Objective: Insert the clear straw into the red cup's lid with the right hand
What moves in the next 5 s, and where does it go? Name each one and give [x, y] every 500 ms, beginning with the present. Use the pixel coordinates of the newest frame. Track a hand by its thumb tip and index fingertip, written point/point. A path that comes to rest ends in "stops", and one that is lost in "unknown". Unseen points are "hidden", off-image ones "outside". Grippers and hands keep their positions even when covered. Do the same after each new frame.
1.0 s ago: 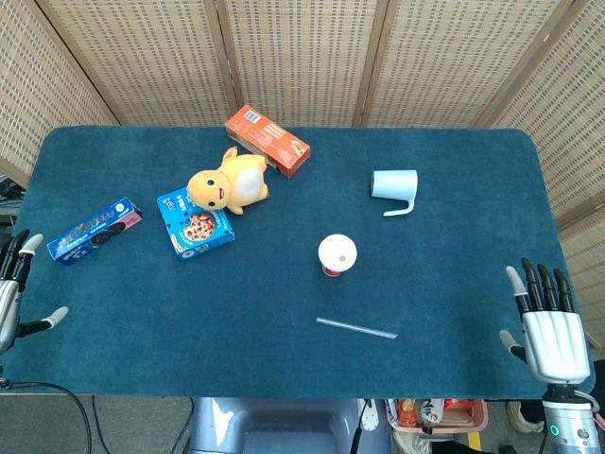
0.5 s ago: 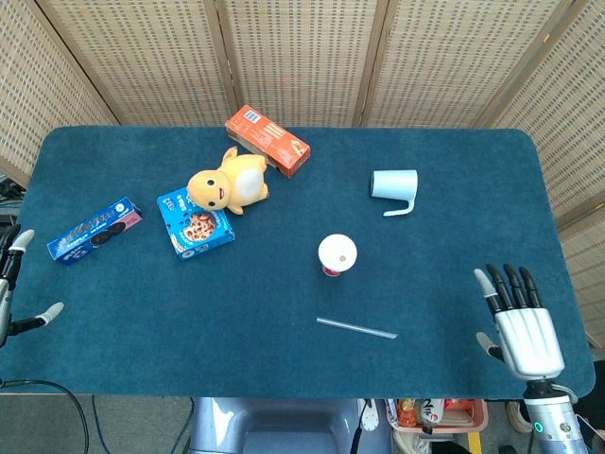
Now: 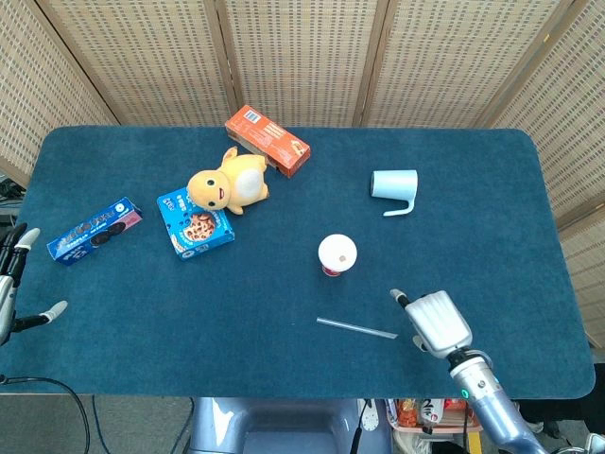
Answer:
clear straw: [356, 328] [356, 328] [356, 328] [356, 328] [356, 328] [357, 328] [358, 329] [356, 331] [344, 323] [334, 305] [333, 264]
right robot hand: [415, 339]/[392, 291] [359, 348]/[342, 305] [341, 335]/[331, 298] [332, 327]/[327, 298] [331, 328]/[326, 303] [334, 327]/[330, 307] [335, 329]/[332, 314] [334, 333]/[330, 320] [325, 330]/[320, 319] [315, 311]/[311, 301] [314, 262]/[311, 252]

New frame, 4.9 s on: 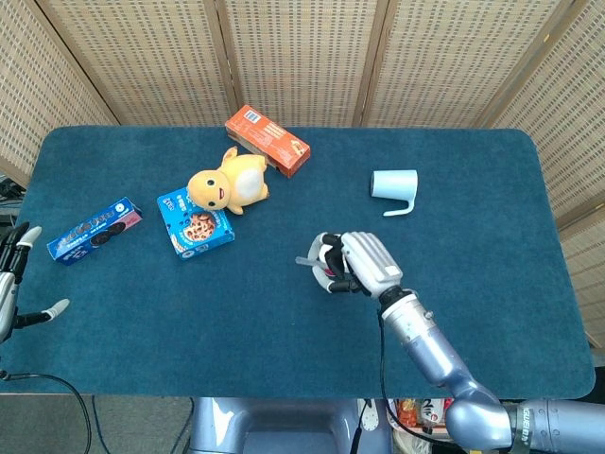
clear straw: [334, 268] [328, 249] [325, 237] [326, 239] [326, 239] [327, 240] [327, 244] [329, 250] [333, 254] stops
right robot hand: [314, 267]/[311, 257] [313, 242]/[310, 233] [312, 228]/[310, 219] [315, 230]/[312, 221] [316, 230]/[313, 222] [317, 232]/[315, 223] [318, 236]/[317, 227] [322, 244]/[321, 235] [331, 250]/[329, 242] [338, 258]/[333, 247] [341, 265]/[333, 244]

